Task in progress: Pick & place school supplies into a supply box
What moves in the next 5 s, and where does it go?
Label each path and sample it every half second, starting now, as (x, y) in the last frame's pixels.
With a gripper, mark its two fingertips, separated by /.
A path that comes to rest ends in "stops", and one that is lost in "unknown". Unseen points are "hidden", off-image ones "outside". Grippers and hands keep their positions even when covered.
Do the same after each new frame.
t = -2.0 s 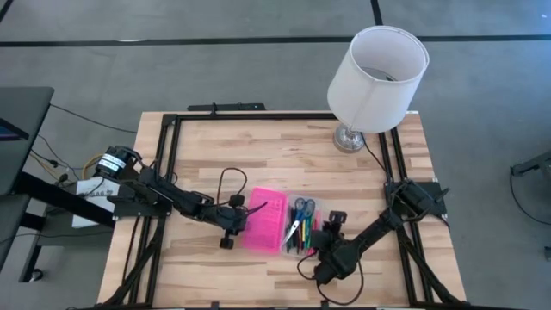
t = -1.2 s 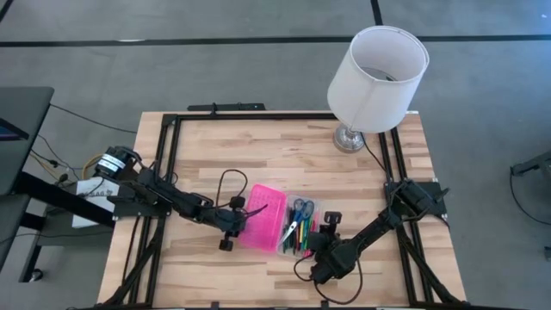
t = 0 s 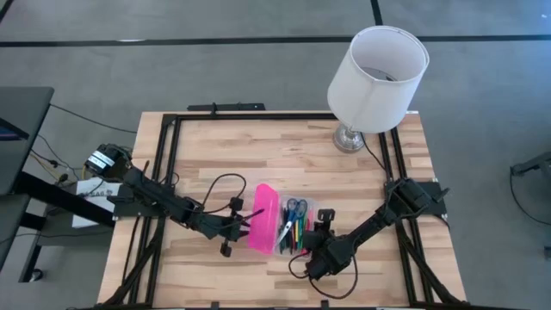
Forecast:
robot's left gripper: (256, 229)/(255, 232) (258, 233)/(257, 236) (259, 238)/(258, 241) (267, 230)/(266, 234) (267, 227)/(267, 231) (268, 229)/(267, 233) (267, 230)/(266, 234) (267, 231)/(266, 234) (267, 229)/(266, 232) (265, 221)/(265, 224) (265, 222)/(265, 225)
robot's right gripper: (314, 222)/(314, 222) (306, 222)/(306, 222) (305, 222)/(305, 222) (305, 223)/(305, 223) (309, 225)/(309, 225) (294, 224)/(294, 224) (294, 220)/(294, 220) (292, 215)/(292, 215) (291, 213)/(291, 213) (305, 218)/(305, 218) (311, 216)/(311, 216)

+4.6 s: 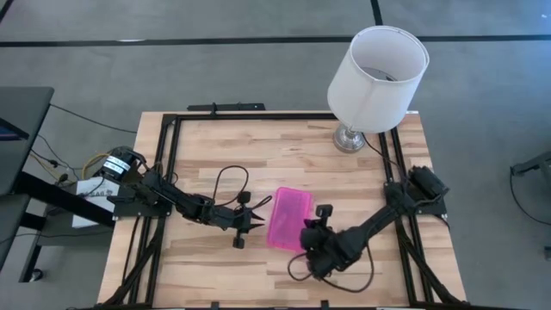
robot's left gripper: (265, 221)/(265, 224) (265, 223)/(265, 227) (264, 227)/(263, 230) (264, 228)/(263, 231) (264, 227)/(263, 231) (264, 227)/(263, 231) (264, 227)/(263, 231) (265, 211)/(265, 215) (237, 186)/(239, 191) (211, 180)/(211, 184) (201, 171)/(202, 175)
robot's right gripper: (305, 219)/(305, 219) (311, 214)/(311, 214) (303, 209)/(303, 209) (302, 207)/(302, 207) (301, 204)/(301, 204) (301, 203)/(301, 203) (301, 201)/(301, 201) (311, 210)/(311, 210) (340, 238)/(340, 238) (360, 196)/(360, 196) (363, 181)/(363, 181)

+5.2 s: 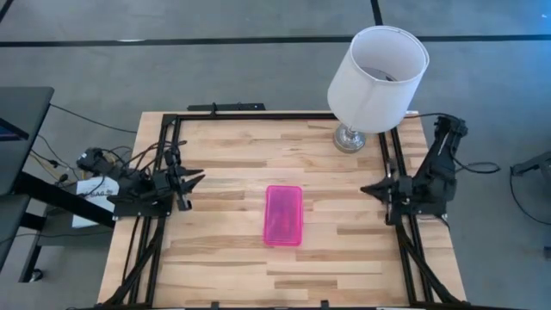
robot's left gripper: (204, 170)/(205, 174) (209, 178)/(209, 182) (212, 174)/(213, 177) (214, 177)/(214, 181) (212, 184)/(212, 188) (216, 183)/(216, 187) stops
robot's right gripper: (360, 188)/(360, 188) (345, 201)/(345, 201) (346, 183)/(346, 183) (346, 188)/(346, 188) (345, 188)/(345, 188) (344, 184)/(344, 184) stops

